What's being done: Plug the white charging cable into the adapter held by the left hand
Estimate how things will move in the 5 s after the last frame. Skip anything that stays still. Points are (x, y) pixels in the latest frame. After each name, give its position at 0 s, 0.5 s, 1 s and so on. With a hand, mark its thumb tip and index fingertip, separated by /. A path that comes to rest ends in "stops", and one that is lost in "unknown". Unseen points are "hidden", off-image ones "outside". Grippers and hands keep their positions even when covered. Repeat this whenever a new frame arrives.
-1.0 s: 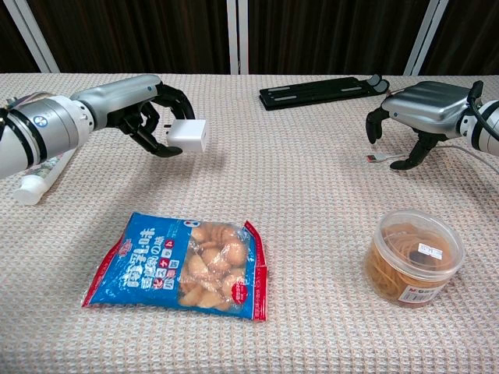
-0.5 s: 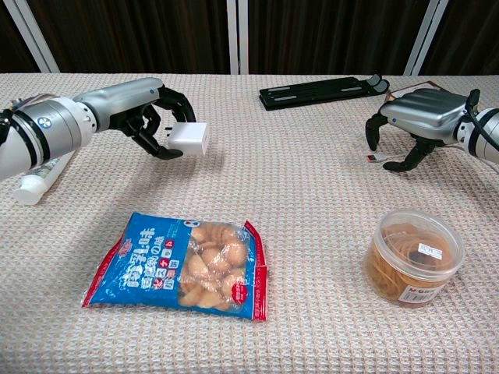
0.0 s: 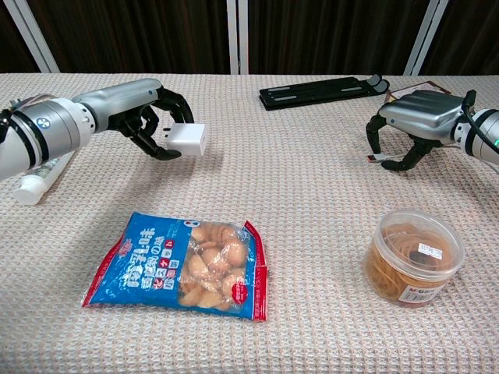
white power adapter: (186, 139) (187, 141) (186, 120) (197, 86) (201, 84) (210, 82) (212, 79) (211, 83) stops
white charging cable: (437, 147) (437, 146) (444, 130) (437, 125) (403, 133) (366, 154) (362, 156) (357, 157) (355, 158) (351, 160) (347, 164)
left robot hand: (179, 154)/(190, 125) (180, 155)/(191, 127) (179, 136)/(190, 106) (190, 102)/(196, 72) (194, 100)/(200, 70) (203, 97)/(209, 67) (206, 94)/(211, 65) (206, 97)/(211, 67) (206, 98)/(211, 68) stops
right robot hand: (383, 164)/(377, 153) (380, 162)/(377, 153) (380, 134)/(379, 124) (348, 97)/(345, 86) (303, 85)/(301, 74) (253, 87)/(253, 76) (249, 86)/(248, 75) (246, 87)/(246, 76) (244, 89)/(244, 79) (241, 92)/(241, 81) (239, 92)/(239, 81)

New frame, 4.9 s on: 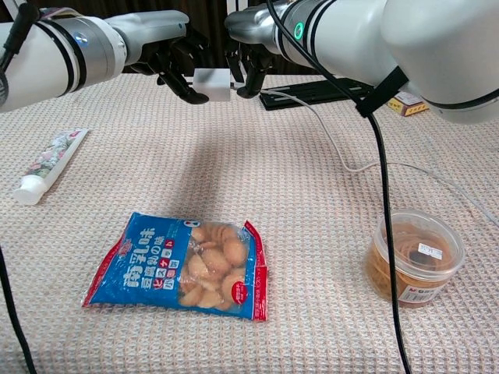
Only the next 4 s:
white power adapter: (211, 85) (214, 89) (211, 88) (211, 88) (213, 91) (214, 92) (206, 96) (194, 114) (186, 135)
left robot hand: (207, 99)/(211, 70) (211, 104)/(211, 75) (207, 103)/(209, 74) (207, 103)/(210, 74) (209, 105)/(212, 76) (210, 107)/(213, 77) (202, 111)/(206, 82) (189, 126)/(198, 97) (178, 144)/(195, 116)
right robot hand: (239, 92)/(239, 81) (239, 93)/(238, 81) (247, 101)/(241, 81) (249, 97)/(248, 83) (246, 94)/(248, 85) (245, 94)/(246, 85) (258, 106)/(241, 60) (300, 110)/(274, 32) (349, 103)/(327, 19)

